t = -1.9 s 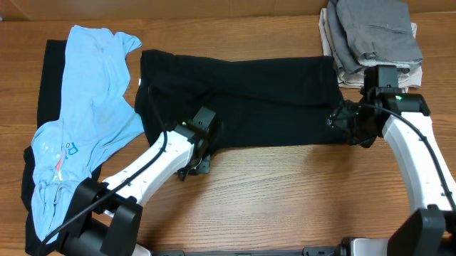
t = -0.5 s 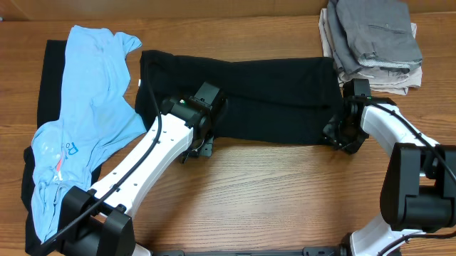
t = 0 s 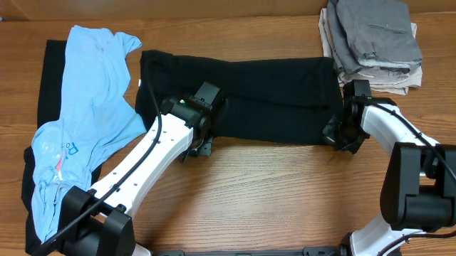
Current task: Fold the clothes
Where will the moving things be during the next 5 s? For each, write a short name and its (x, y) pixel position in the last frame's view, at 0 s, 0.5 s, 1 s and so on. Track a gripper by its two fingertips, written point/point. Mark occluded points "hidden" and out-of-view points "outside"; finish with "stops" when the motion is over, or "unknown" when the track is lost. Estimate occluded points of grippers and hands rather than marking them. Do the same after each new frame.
black garment with white tag: (238, 100) (241, 117) (239, 108) (238, 110) (238, 110) (240, 111) (248, 115) (242, 114) stops
robot's left gripper: (188, 149)/(188, 149) (177, 163)/(177, 164) (166, 124)/(166, 124) (160, 110)/(185, 112) (147, 65)/(184, 69) (146, 62)/(183, 67) (129, 70)/(167, 73) (127, 75)/(165, 75) (139, 88)/(173, 87) (157, 98)/(186, 101) (174, 100)/(198, 105)
robot's right gripper: (331, 144)/(332, 144) (338, 167)/(339, 167) (338, 141)/(340, 143) (329, 122)/(341, 129) (318, 123)/(344, 137) (321, 123)/(339, 132) (355, 142)/(355, 142) (322, 107)/(323, 107) (255, 121)/(277, 120) (271, 98)/(303, 102) (281, 97)/(313, 103)

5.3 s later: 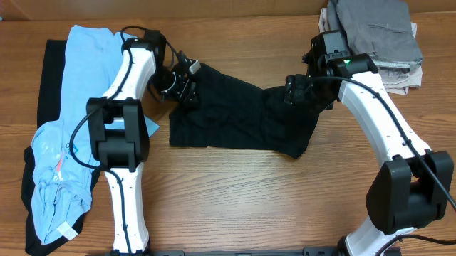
black garment with white tag: (241, 114) (232, 116) (232, 114) (252, 118) (261, 115) (252, 113) (251, 114) (258, 121) (267, 125) (271, 127) (272, 126)
robot's left gripper: (190, 99)/(201, 102) (189, 104)/(189, 104) (203, 94)/(203, 94) (276, 106)/(276, 106) (278, 88)/(309, 98) (208, 16)/(245, 18) (173, 18)/(210, 17) (167, 21)/(205, 21) (163, 22)/(202, 22) (161, 22)/(200, 23) (159, 21)/(198, 23)
robot's right gripper: (285, 98)/(309, 102) (294, 119)/(294, 119) (284, 128)/(284, 128) (282, 128)/(283, 128) (297, 118)/(299, 119) (272, 108)/(290, 111) (260, 124)/(273, 126) (275, 129)/(275, 129) (294, 133)/(298, 134) (279, 102)/(303, 106) (264, 102)/(285, 100)

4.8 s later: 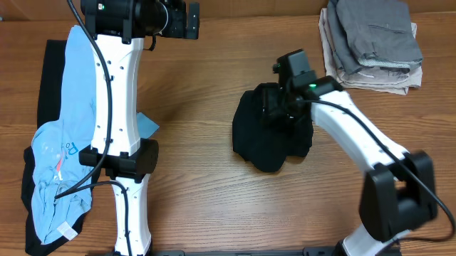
black garment with white tag: (271, 127) (276, 125) (282, 123) (281, 124) (286, 128) (309, 137) (324, 134) (322, 134) (313, 136) (307, 115) (313, 61)
robot's right gripper: (265, 104)/(285, 103) (289, 92)/(290, 92) (322, 92)/(330, 93) (304, 109)/(328, 117) (297, 136)/(300, 137) (330, 149)/(330, 149) (352, 125)/(379, 139) (339, 111)/(370, 120) (330, 122)/(351, 127) (311, 123)/(312, 124) (327, 29)/(328, 30)

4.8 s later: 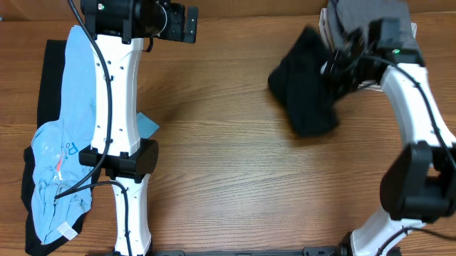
black garment with white tag: (305, 84) (324, 26) (376, 14) (370, 21) (375, 23) (375, 26) (373, 30) stops
robot's left gripper: (156, 23)/(196, 27) (156, 23)/(196, 27) (156, 20)/(196, 24) (157, 19)/(196, 22) (157, 17)/(196, 21) (157, 13)/(197, 17) stops
robot's right gripper: (317, 69)/(318, 70) outside outside (404, 9)/(399, 19) (420, 18)/(415, 47) outside (369, 30)/(396, 44) (374, 31)/(403, 46) outside outside (402, 4)/(452, 22)

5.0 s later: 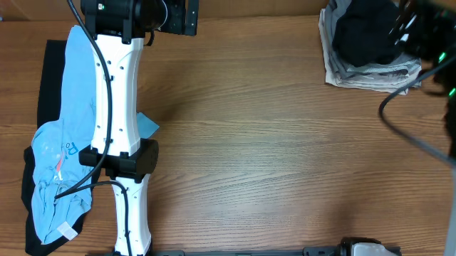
robot's left gripper: (157, 13)/(197, 17) (157, 13)/(197, 17) (157, 13)/(197, 17) (157, 13)/(197, 17) (157, 13)/(197, 17) (157, 13)/(197, 17) (157, 13)/(197, 18) (174, 46)/(214, 54) (162, 38)/(207, 50) (149, 87)/(190, 96) (137, 122)/(178, 129)
robot's right gripper: (402, 4)/(452, 22) (361, 94)/(402, 102) (342, 131)/(379, 133) (337, 138)/(372, 139) (331, 143)/(365, 145) stops

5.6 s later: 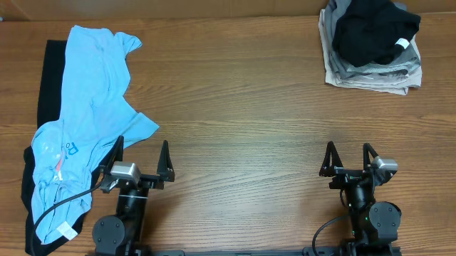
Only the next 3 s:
robot's left gripper: (124, 136)/(165, 140) (118, 146)/(158, 146) (116, 152)/(154, 150) stops

